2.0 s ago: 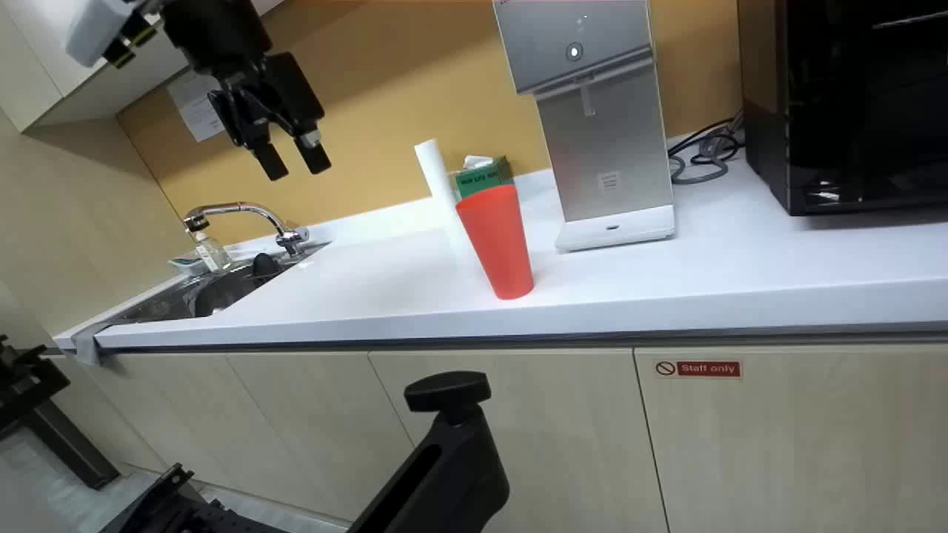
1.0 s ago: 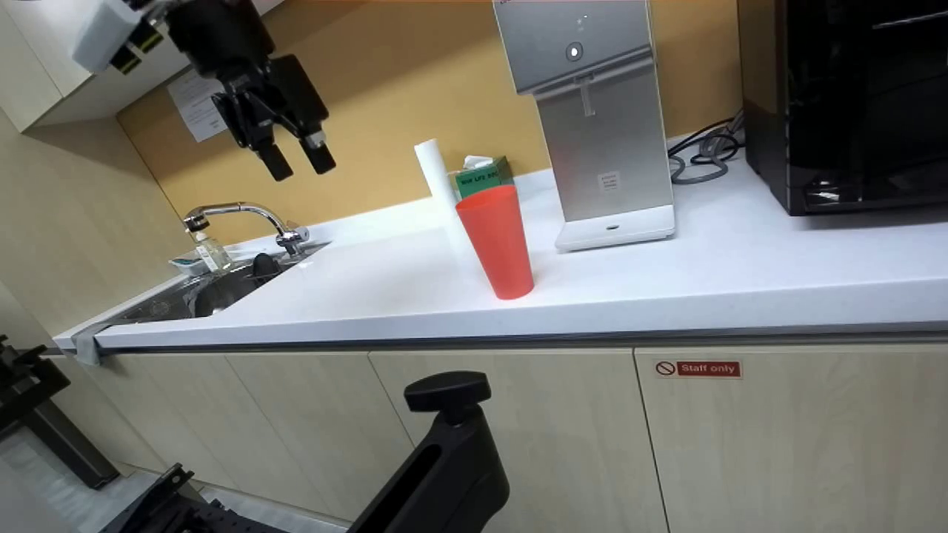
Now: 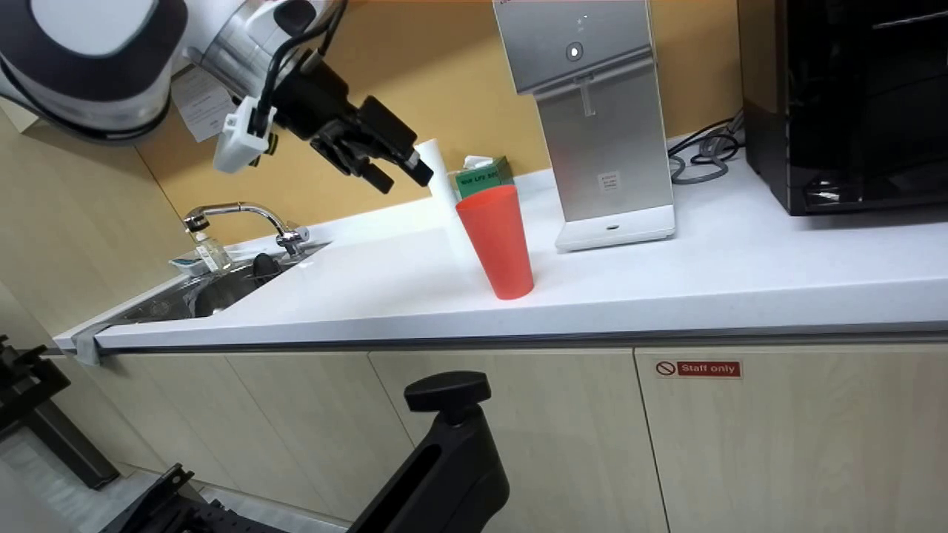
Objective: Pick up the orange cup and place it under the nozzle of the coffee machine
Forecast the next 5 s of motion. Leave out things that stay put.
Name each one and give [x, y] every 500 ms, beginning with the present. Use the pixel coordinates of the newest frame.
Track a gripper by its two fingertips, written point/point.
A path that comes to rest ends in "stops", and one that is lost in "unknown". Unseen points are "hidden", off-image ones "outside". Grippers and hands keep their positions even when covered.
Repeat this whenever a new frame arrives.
orange plastic cup: [498, 241] [498, 241] [498, 241] [498, 241] [498, 241] [498, 241] [499, 241] [502, 237] [505, 234] [505, 225] [502, 201]
gripper: [428, 179]/[392, 187] [444, 220]/[408, 222] [449, 215]/[412, 218] [468, 235]/[431, 232] [487, 251]/[449, 245] [504, 254]/[466, 248] [505, 235]/[467, 232] [510, 225]/[472, 223] [517, 229]/[485, 227] [515, 214]/[485, 216] [508, 174]/[477, 181]

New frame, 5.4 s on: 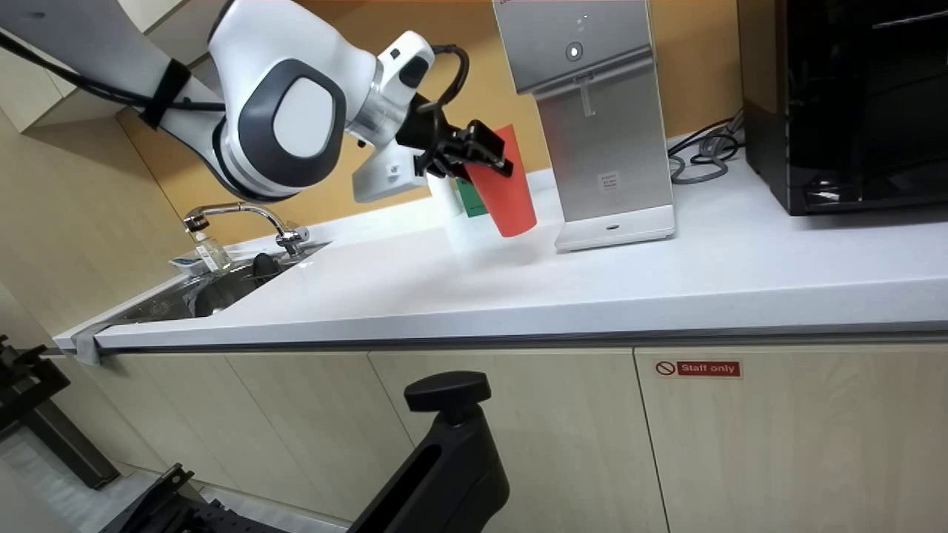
orange plastic cup: [499, 182] [520, 183] [541, 183] [560, 183] [572, 180] [583, 177] [588, 176] stops
gripper: [510, 170]/[479, 178] [517, 171]/[486, 178] [547, 174]/[516, 178] [573, 174]/[542, 177] [587, 171]/[555, 175] [594, 169]/[562, 173] [600, 171]/[568, 173] [606, 173]/[566, 175] [606, 176]/[565, 178] [578, 189]/[537, 191] [518, 199]/[478, 201]

